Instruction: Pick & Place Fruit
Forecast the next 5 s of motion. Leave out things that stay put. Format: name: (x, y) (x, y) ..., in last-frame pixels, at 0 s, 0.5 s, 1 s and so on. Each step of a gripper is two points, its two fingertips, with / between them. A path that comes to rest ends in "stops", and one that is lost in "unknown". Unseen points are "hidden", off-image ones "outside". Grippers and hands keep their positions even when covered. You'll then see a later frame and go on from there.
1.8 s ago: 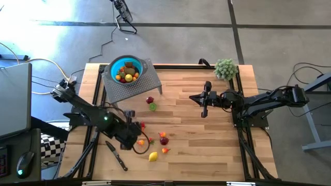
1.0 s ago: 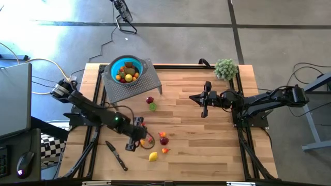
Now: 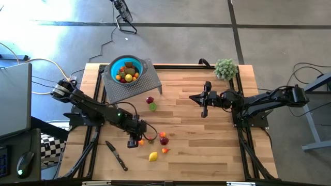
robot's left gripper: (141, 133)/(140, 139) (140, 134)/(140, 143) (139, 137)/(139, 146) (139, 137)/(139, 147) (141, 139)/(141, 148) (141, 138)/(141, 148) (141, 139)/(141, 147) (141, 140)/(141, 146) (141, 141)/(141, 146) (142, 141)/(141, 146) (147, 131)/(147, 136)

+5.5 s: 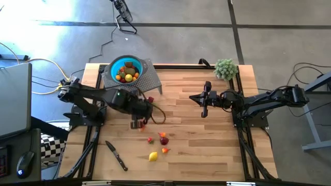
small orange-red fruit: (145, 121) (142, 96) hidden hidden hidden hidden hidden hidden hidden (136, 68) (136, 68)
robot's left gripper: (142, 107)/(142, 112) (134, 80)/(135, 85) (125, 64)/(129, 67) (126, 65)/(130, 68) (127, 67)/(131, 70) (126, 67)/(131, 71) (130, 68)/(131, 70) (137, 67)/(137, 67) (135, 79)/(136, 79) (140, 104)/(140, 104) (143, 124)/(143, 124)

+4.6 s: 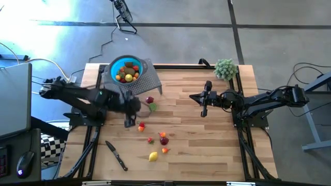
robot's left gripper: (139, 110)/(139, 110) (144, 126)/(144, 127) (148, 133)/(148, 133) (143, 132)/(143, 132) (138, 133)/(138, 133) (138, 128)/(140, 132) (138, 126)/(141, 135) (138, 125)/(142, 134) stops

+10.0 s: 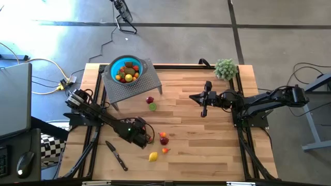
robot's left gripper: (140, 127)/(143, 130) (145, 128)/(148, 131) (146, 125)/(148, 129) (141, 106)/(143, 110) (136, 83)/(139, 87) (127, 70)/(131, 73) (124, 68)/(128, 70) (124, 67)/(129, 70) (126, 71)/(129, 74) (129, 75)/(129, 75) (134, 77)/(134, 77)

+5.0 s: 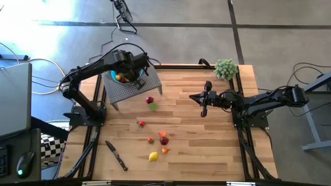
robot's left gripper: (134, 77)/(134, 77) (135, 86)/(135, 86) (137, 116)/(137, 116) (139, 125)/(139, 125) (140, 128)/(140, 128) (138, 128)/(139, 128) (138, 128)/(138, 128) (137, 127)/(138, 128) (136, 125)/(140, 128) stops

